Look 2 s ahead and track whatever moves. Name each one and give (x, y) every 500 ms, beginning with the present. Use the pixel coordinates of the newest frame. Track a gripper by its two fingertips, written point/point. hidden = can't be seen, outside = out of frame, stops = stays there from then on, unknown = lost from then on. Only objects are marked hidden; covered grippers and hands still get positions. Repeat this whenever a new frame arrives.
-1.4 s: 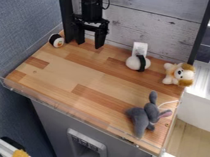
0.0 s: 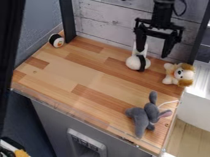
white plush sushi with black band: (138, 62) (138, 62) (128, 57) stops
black robot gripper: (140, 51)/(163, 58) (142, 65)/(165, 69) (137, 72)/(158, 78) (138, 72)/(150, 75) (141, 73)/(143, 73)

